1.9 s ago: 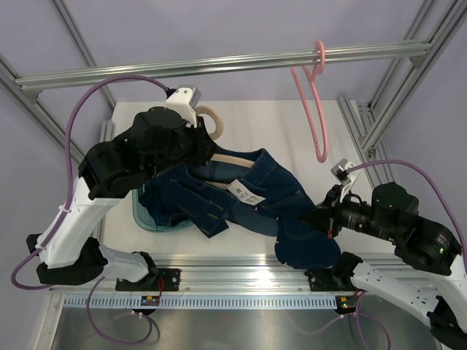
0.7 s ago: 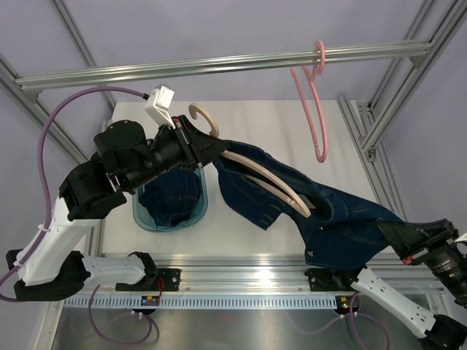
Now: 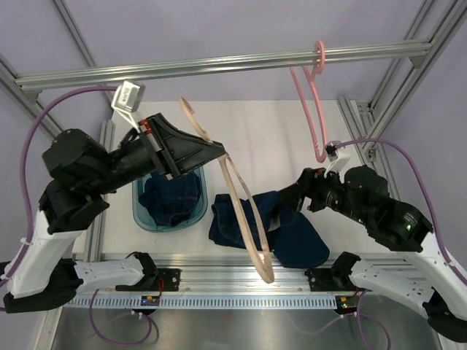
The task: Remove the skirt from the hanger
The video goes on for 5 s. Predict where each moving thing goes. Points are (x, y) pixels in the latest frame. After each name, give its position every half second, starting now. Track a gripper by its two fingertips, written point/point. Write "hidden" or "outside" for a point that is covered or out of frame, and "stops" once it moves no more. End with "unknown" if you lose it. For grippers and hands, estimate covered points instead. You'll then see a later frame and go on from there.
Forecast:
beige hanger: (239, 201) (247, 190) (239, 199) (241, 188) (244, 182) (252, 149) (263, 106) (273, 104) (280, 108) (280, 106) (282, 100)
robot's left gripper: (223, 145)/(223, 146) (228, 157)/(231, 157) (228, 169)/(231, 170) (238, 162)/(241, 162) (224, 159)/(251, 163) (157, 162)/(174, 161) (187, 185)/(207, 186) (204, 201)/(223, 204) (215, 207)/(235, 210) (224, 216)/(245, 222) (239, 225)/(262, 234)
robot's right gripper: (278, 192)/(297, 188) (306, 178)/(324, 167) (281, 210)/(293, 198) (285, 220)/(291, 213) (287, 216)/(287, 216) (280, 188)/(281, 188) (279, 150)/(280, 150) (285, 153)/(286, 153) (288, 154)/(289, 154) (287, 152)/(287, 152) (285, 154)/(293, 155)

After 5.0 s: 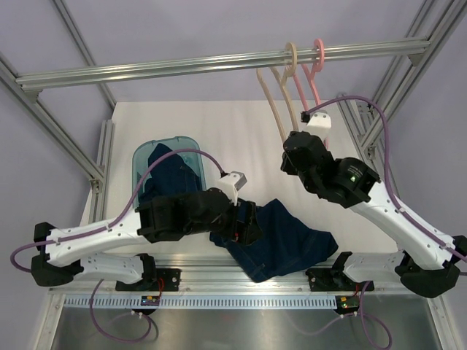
dark blue denim skirt: (269, 237) (269, 237) (269, 237) (269, 237) (269, 236) (252, 236) (213, 158) (167, 131) (154, 152) (163, 178) (166, 184)
beige hanger: (282, 100) (282, 90) (285, 106) (285, 105) (287, 104) (283, 96) stops
robot's left gripper: (239, 225)/(262, 234) (248, 226)/(273, 236) (265, 227)/(291, 239) (263, 233)/(286, 244) (270, 237)/(271, 237) (250, 227)/(251, 227) (200, 152)/(202, 152) (154, 112)/(156, 112) (134, 137)/(136, 137) (159, 170)/(160, 170) (177, 187)/(182, 184)
robot's right gripper: (285, 154)/(293, 155) (285, 157)/(313, 156) (354, 159)/(379, 160) (369, 183)/(391, 184) (376, 189)/(396, 190) (376, 191)/(396, 192) (372, 187)/(392, 188) (365, 185)/(386, 185) (351, 183)/(373, 183) (349, 183)/(370, 183) (334, 187)/(356, 186)

